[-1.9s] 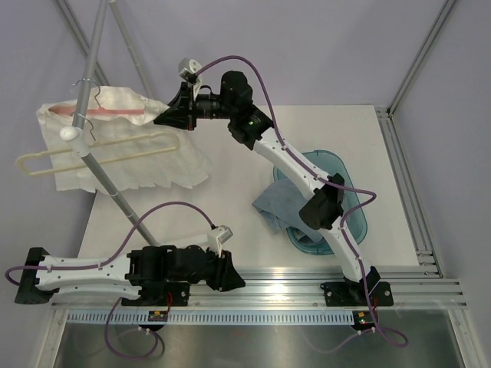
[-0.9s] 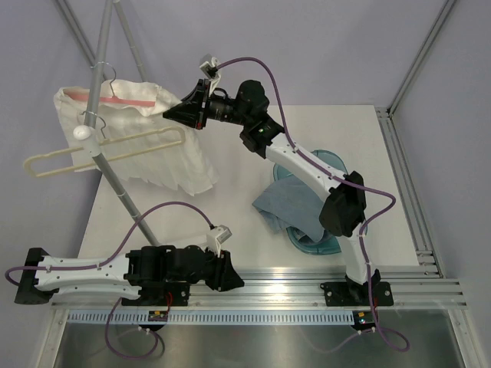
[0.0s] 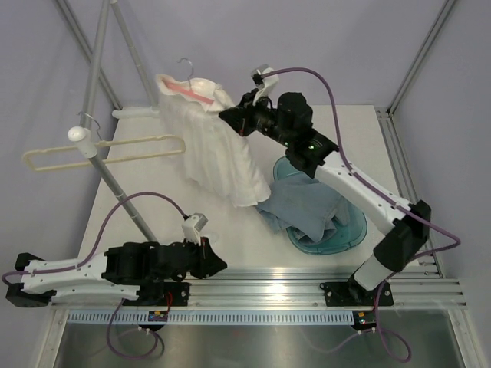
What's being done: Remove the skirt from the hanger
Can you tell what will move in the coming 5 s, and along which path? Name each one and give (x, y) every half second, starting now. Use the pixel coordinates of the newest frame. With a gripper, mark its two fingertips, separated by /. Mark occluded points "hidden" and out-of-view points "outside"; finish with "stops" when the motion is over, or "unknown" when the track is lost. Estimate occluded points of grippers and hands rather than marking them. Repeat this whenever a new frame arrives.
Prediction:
white pleated skirt: (210, 142) (302, 159) (322, 181) (321, 187) (317, 200) (302, 223) (293, 238) (295, 236) (297, 238) (289, 231) (273, 215)
pink hanger: (192, 98) (295, 113) (322, 139) (317, 144) (303, 158) (281, 185) (265, 203) (266, 204) (269, 206) (268, 208) (257, 192)
cream hanger: (104, 152) (107, 151) (108, 148) (104, 148) (102, 146) (100, 147) (95, 150) (89, 155) (90, 156) (94, 153) (93, 157)
robot's left gripper: (225, 263)/(226, 264) (189, 240)/(189, 240) (172, 227)/(172, 227) (157, 213)/(157, 213) (215, 226)/(218, 227) (248, 183)/(250, 183) (261, 183)/(267, 186) (267, 185)/(273, 188) (271, 187)/(278, 190) (272, 189)/(272, 189) (259, 169)/(260, 169)
robot's right gripper: (222, 113)/(223, 113) (314, 142)/(316, 141) (347, 172)/(349, 171) (352, 180)/(354, 179) (329, 186)/(331, 186) (322, 211)/(323, 210) (317, 218)/(318, 217) (316, 217)/(316, 216) (320, 222)/(320, 220) (317, 228)/(328, 207) (313, 232)/(330, 215)

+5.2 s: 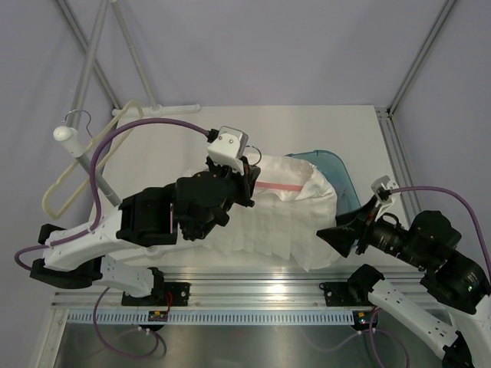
white pleated skirt: (267, 210) (273, 215) (288, 222) (291, 229) (300, 204) (292, 187) (254, 179) (236, 194) (218, 214) (203, 233) (226, 224)
pink hanger: (253, 187) (250, 192) (261, 195) (259, 204) (249, 211) (272, 233) (244, 226) (248, 211) (258, 196) (266, 183) (250, 191)
robot's left gripper: (258, 168)/(258, 168) (251, 173)/(251, 173) (258, 177)/(258, 177) (242, 173)/(242, 173) (254, 177)/(254, 177) (278, 197)/(278, 197) (230, 164)/(230, 164) (243, 140)/(243, 140) (268, 138)/(268, 138) (248, 147)/(248, 147) (223, 163)/(223, 163)
robot's right gripper: (318, 230)/(329, 219) (344, 215)/(344, 215) (362, 224)/(362, 224) (375, 230)/(375, 230) (335, 202)/(335, 202) (294, 143)/(294, 143) (281, 143)/(281, 143) (249, 168)/(249, 168) (231, 190)/(231, 190) (209, 202)/(209, 202) (228, 210)/(228, 210)

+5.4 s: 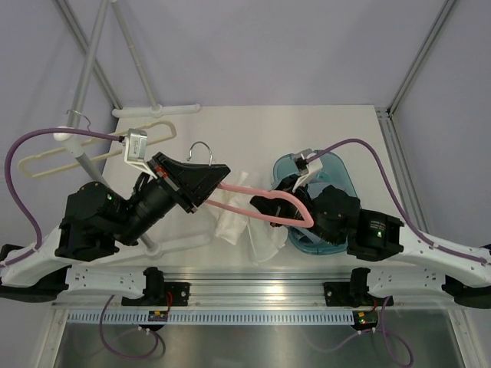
white pleated skirt: (244, 218) (258, 232) (285, 186) (316, 157) (327, 175) (323, 189) (323, 191) (324, 187) (326, 188) (328, 188) (332, 189)
pink hanger: (238, 198) (236, 203) (224, 213) (224, 222) (232, 226) (235, 229) (232, 230) (230, 230) (228, 231) stops
robot's left gripper: (227, 167)/(227, 167) (221, 170)/(221, 170) (219, 183)/(219, 183) (219, 193)/(220, 193) (223, 195)/(223, 195) (232, 202)/(232, 202) (227, 202)/(227, 202) (227, 202)/(227, 202) (223, 203)/(223, 204) stops
robot's right gripper: (251, 197)/(251, 197) (262, 200)/(262, 200) (306, 130)/(306, 130) (354, 100)/(354, 100) (348, 138)/(348, 138) (324, 183)/(328, 184) (303, 188)/(333, 189) (270, 205)/(299, 197) (268, 217)/(289, 208) (285, 205)/(285, 204) (332, 178)/(332, 178)

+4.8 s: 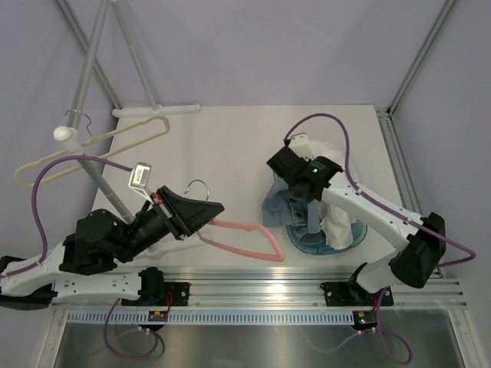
white pleated skirt: (330, 189) (334, 189) (338, 190) (339, 189) (339, 189) (340, 189) (346, 188) (354, 187) (347, 189) (339, 190) (339, 190)
pink hanger: (225, 232) (227, 233) (229, 234) (231, 235) (230, 235) (229, 235) (229, 236) (229, 237) (233, 239) (237, 241) (243, 246)
blue denim garment: (299, 207) (301, 207) (302, 208) (303, 208) (305, 207) (307, 206) (314, 205) (321, 205) (317, 207) (311, 208) (311, 208)
teal plastic basket: (320, 202) (321, 202) (322, 201) (323, 201) (323, 201) (324, 200) (329, 199) (335, 197) (328, 198) (321, 199) (321, 199)
robot's left gripper: (223, 206)/(223, 206) (225, 207)/(225, 207) (226, 207)/(226, 207) (230, 209)/(230, 209) (229, 209)/(229, 209) (228, 209)/(228, 209) (227, 209)/(227, 209) (228, 211)/(228, 211) (229, 212)/(229, 212) (236, 215)/(236, 215) (249, 222)/(249, 222)
robot's right gripper: (310, 184)/(310, 184) (333, 196)/(334, 196) (311, 212)/(335, 210) (276, 199)/(304, 191) (268, 217)/(291, 204) (281, 208)/(289, 204) (296, 196)/(297, 196) (311, 200)/(312, 200) (298, 217)/(311, 213) (304, 185)/(336, 182) (311, 212)/(331, 200)

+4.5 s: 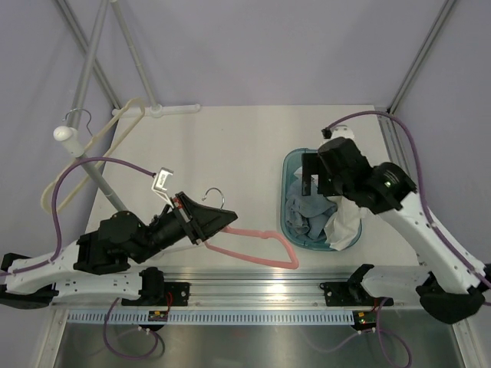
pink hanger: (237, 241) (243, 246) (246, 246) (250, 243) (257, 242) (262, 249) (264, 260) (263, 264) (258, 274) (254, 279) (263, 250)
robot's left gripper: (236, 215)/(236, 215) (249, 222)/(249, 222) (249, 221)/(249, 221) (254, 217)/(254, 217) (246, 213)/(265, 222) (224, 213)/(243, 226) (237, 208)/(262, 220) (243, 210)/(254, 215) (242, 221)/(242, 221) (228, 225)/(233, 238) (208, 206)/(223, 225)
robot's right gripper: (304, 185)/(336, 182) (310, 212)/(331, 200) (306, 252)/(313, 236) (305, 254)/(310, 246) (306, 247)/(306, 247) (309, 257)/(309, 257) (313, 262)/(313, 262) (314, 265)/(314, 265) (315, 270)/(315, 270) (314, 276)/(314, 275) (313, 261)/(313, 261)

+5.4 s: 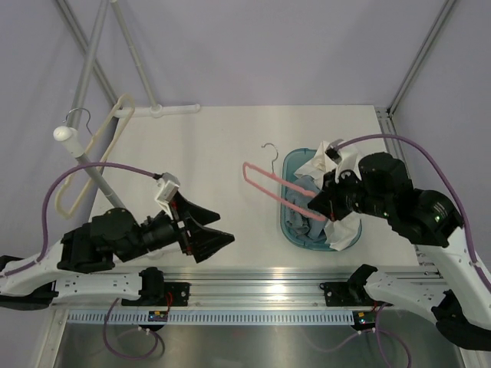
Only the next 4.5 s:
pink hanger: (282, 190) (249, 129) (210, 107) (184, 129) (166, 143) (143, 146) (119, 149) (105, 149) (102, 150) (97, 159)
cream hanger: (94, 155) (94, 155) (94, 155) (94, 155) (93, 154) (98, 150) (100, 144) (94, 142) stops
robot's left gripper: (221, 217)/(234, 236) (233, 246)/(245, 264) (234, 258)/(248, 273) (237, 259)/(251, 274) (242, 261)/(256, 276) (241, 263)/(255, 277) stops
robot's right gripper: (311, 204)/(311, 204) (274, 142)/(275, 142) (256, 117)/(256, 116) (242, 139)/(242, 139) (232, 141)/(232, 141) (209, 130)/(209, 130) (184, 140)/(184, 140) (164, 148)/(164, 148) (161, 150)/(161, 150) (153, 171)/(158, 147)

